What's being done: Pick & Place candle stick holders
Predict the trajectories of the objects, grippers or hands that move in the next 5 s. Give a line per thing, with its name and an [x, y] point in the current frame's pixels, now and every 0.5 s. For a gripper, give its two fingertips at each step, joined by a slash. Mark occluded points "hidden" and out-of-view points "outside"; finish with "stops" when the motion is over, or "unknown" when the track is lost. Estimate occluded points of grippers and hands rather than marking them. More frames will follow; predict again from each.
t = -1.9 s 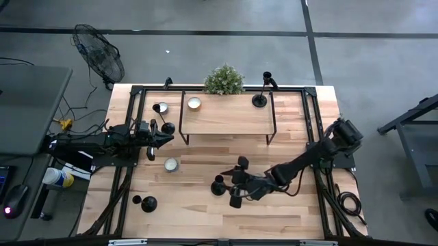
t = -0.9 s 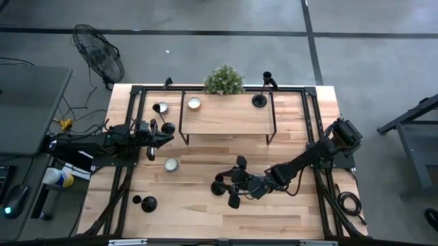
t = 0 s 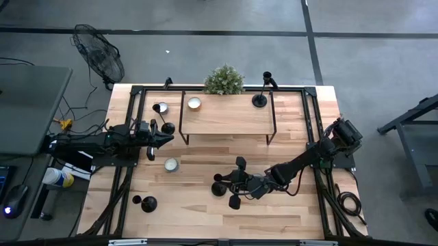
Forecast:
black candlestick holder: [218, 184] [221, 175] [240, 148] [249, 119] [250, 105] [247, 100] [247, 96] stops
robot's right gripper: [216, 182]/[216, 181] [221, 171]/[221, 170] [242, 142]/[243, 141] [252, 109]/[253, 109] [250, 99]/[251, 98] [247, 92]/[248, 92] [248, 87]/[249, 87] [249, 86]/[250, 86] [245, 86]/[246, 86] stops

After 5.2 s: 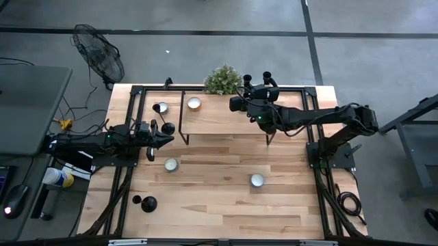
robot's right gripper: [244, 84]/[245, 84] [245, 84]/[246, 83] [245, 84]/[246, 84] [244, 85]/[248, 84] [242, 87]/[249, 85] [241, 91]/[248, 89] [240, 103]/[247, 99] [246, 142]/[249, 136] [262, 177]/[263, 171] [271, 181]/[273, 176] [268, 180]/[272, 177]

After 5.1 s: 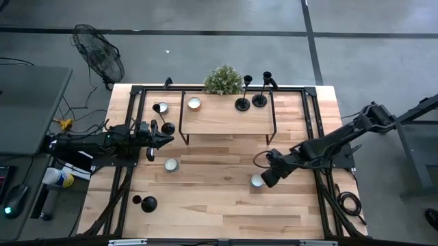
robot's right gripper: [266, 181]/[269, 178] [263, 177]/[267, 174] [262, 179]/[266, 177] [262, 179]/[266, 177] [262, 179]/[266, 177] [262, 178]/[266, 176] [261, 178]/[265, 176] [261, 178]/[265, 176] [262, 177]/[264, 176] [263, 177]/[263, 177] [261, 178]/[261, 178]

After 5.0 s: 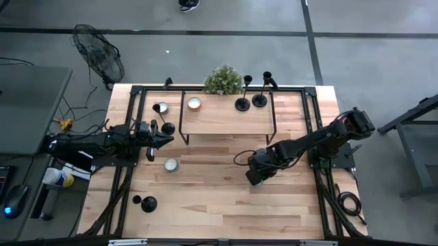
candle in blue tin: [257, 179] [248, 176] hidden hidden hidden [209, 118] [209, 115] [209, 111] stops
robot's right gripper: [261, 178]/[261, 178] [254, 172]/[254, 172] [235, 151]/[235, 151] [217, 129]/[217, 129] [219, 123]/[219, 123] [216, 120]/[216, 120] [216, 112]/[216, 112] [217, 109]/[217, 109] stops

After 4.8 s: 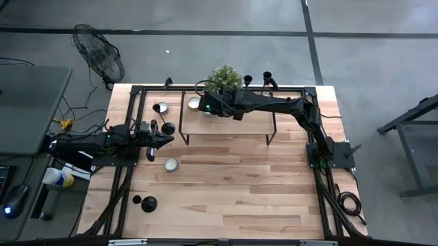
robot's right gripper: [215, 108]/[218, 109] [214, 105]/[219, 106] [213, 116]/[216, 115] [215, 120]/[215, 120] [213, 115]/[213, 115] [214, 109]/[214, 109] [215, 113]/[215, 113] [226, 129]/[226, 129] [241, 147]/[241, 146] [260, 150]/[261, 147] [259, 151]/[260, 145]

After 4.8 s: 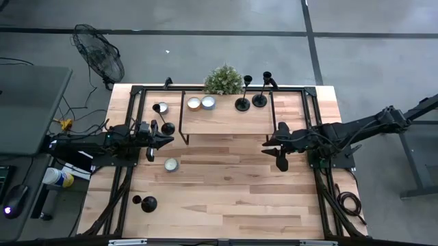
black candlestick holder: [164, 120] [164, 120] [164, 120] [164, 120] [164, 120] [164, 120] [164, 120] [163, 119] [163, 119] [167, 120] [173, 120]
robot's left gripper: [173, 140]/[173, 140] [173, 138]/[173, 138] [171, 135]/[171, 136] [158, 124]/[159, 126] [156, 113]/[161, 120] [155, 108]/[162, 114] [158, 108]/[162, 112] [158, 106]/[162, 109] [159, 107]/[161, 108] [161, 109]/[161, 109] [163, 113]/[163, 113]

